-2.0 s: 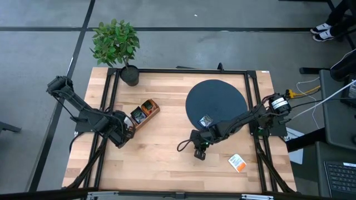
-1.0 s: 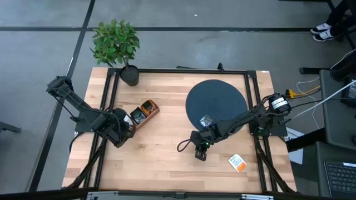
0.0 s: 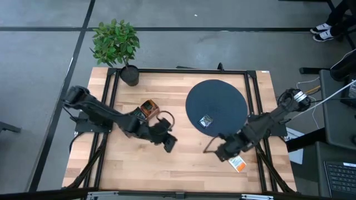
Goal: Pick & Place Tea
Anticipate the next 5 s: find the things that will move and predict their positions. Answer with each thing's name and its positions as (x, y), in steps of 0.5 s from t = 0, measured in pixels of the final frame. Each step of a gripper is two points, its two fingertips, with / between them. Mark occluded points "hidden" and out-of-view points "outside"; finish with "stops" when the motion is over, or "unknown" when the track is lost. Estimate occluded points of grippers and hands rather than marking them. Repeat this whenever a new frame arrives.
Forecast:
white and orange tea packet: (238, 163) hidden hidden (197, 151) stops
robot's left gripper: (176, 137)/(177, 138) (178, 150)/(179, 151) (177, 152)/(178, 154) (179, 147)/(180, 149) (181, 142)/(182, 144) (183, 143)/(185, 144) (184, 144)/(185, 146) (185, 144)/(189, 146) stops
robot's right gripper: (225, 152)/(227, 151) (240, 160)/(242, 160) (234, 165)/(235, 165) (204, 154)/(204, 154) (204, 148)/(204, 148) (206, 152)/(207, 152) (205, 156)/(205, 156) (203, 152)/(203, 152) (198, 149)/(198, 149) (203, 152)/(203, 152) (206, 156)/(207, 156)

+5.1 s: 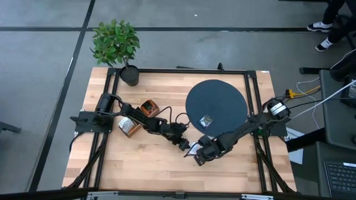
white and orange tea packet: (196, 150) (194, 148) (192, 145) (192, 145) (191, 145) (182, 146) (163, 140) (138, 129) (130, 125) stops
robot's left gripper: (186, 145)/(190, 148) (186, 145)/(190, 148) (187, 145)/(190, 148) (188, 146)/(188, 146) (187, 146)/(187, 146) (179, 149)/(179, 149) (163, 143)/(163, 143) (137, 134)/(137, 134) (127, 128)/(127, 128) stops
robot's right gripper: (204, 156)/(204, 156) (199, 151)/(199, 151) (197, 149)/(197, 148) (197, 148)/(197, 148) (198, 150)/(199, 150) (212, 155)/(212, 155) (208, 151)/(208, 150) (203, 148)/(203, 148) stops

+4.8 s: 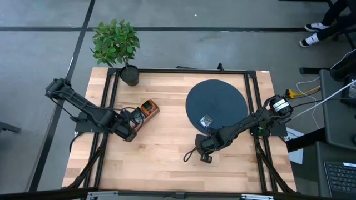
robot's left gripper: (126, 129)/(126, 129) (125, 129)/(126, 130) (130, 128)/(133, 130) (147, 122)/(150, 124) (167, 124)/(168, 126) (171, 124)/(173, 126) (172, 123)/(173, 125) (172, 123)/(173, 125) (169, 125)/(170, 127) (170, 119)/(172, 120) (162, 116)/(163, 117)
robot's right gripper: (202, 147)/(202, 147) (202, 147)/(202, 147) (201, 146)/(201, 146) (199, 128)/(200, 128) (204, 126)/(209, 122) (203, 126)/(210, 118) (202, 125)/(206, 121) (198, 127)/(201, 122) (188, 134)/(188, 128) (187, 123)/(187, 117) (188, 121)/(189, 115)

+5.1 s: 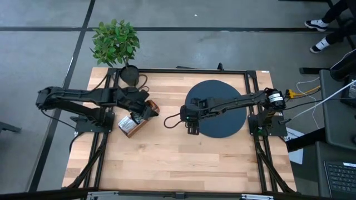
dark tea packet: hidden hidden (176, 111) (174, 111) (174, 111) (172, 113) (165, 113) (155, 112) (148, 114) (143, 114) (139, 117)
robot's left gripper: (157, 114)/(159, 115) (166, 112)/(168, 113) (168, 107)/(170, 107) (172, 107)/(174, 108) (173, 107)/(173, 107) (172, 108)/(172, 108) (164, 110)/(164, 111) (154, 111)/(154, 111) (145, 111)/(145, 111) (145, 114)/(145, 114) (140, 114)/(140, 114)
robot's right gripper: (188, 122)/(189, 115) (181, 120)/(182, 113) (179, 116)/(179, 109) (174, 115)/(174, 108) (175, 114)/(175, 106) (177, 113)/(177, 106) (185, 123)/(187, 117) (185, 127)/(187, 120) (198, 121)/(201, 115) stops

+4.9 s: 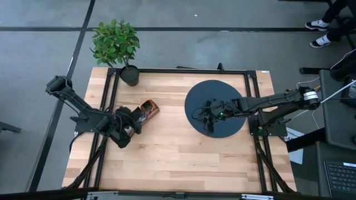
robot's left gripper: (142, 115)/(142, 115) (137, 114)/(137, 114) (136, 112)/(137, 112) (137, 110)/(140, 111) (145, 115)/(146, 117) (148, 109)/(149, 111) (150, 109)/(151, 111) (152, 106)/(153, 108) (152, 104)/(152, 107) (151, 103)/(152, 106) (151, 111)/(151, 113)
robot's right gripper: (197, 121)/(198, 116) (197, 121)/(198, 115) (196, 120)/(197, 115) (196, 120)/(197, 115) (200, 133)/(198, 128) (223, 118)/(221, 112) (233, 115)/(230, 110) (231, 124)/(227, 118) (222, 128)/(220, 122) stops

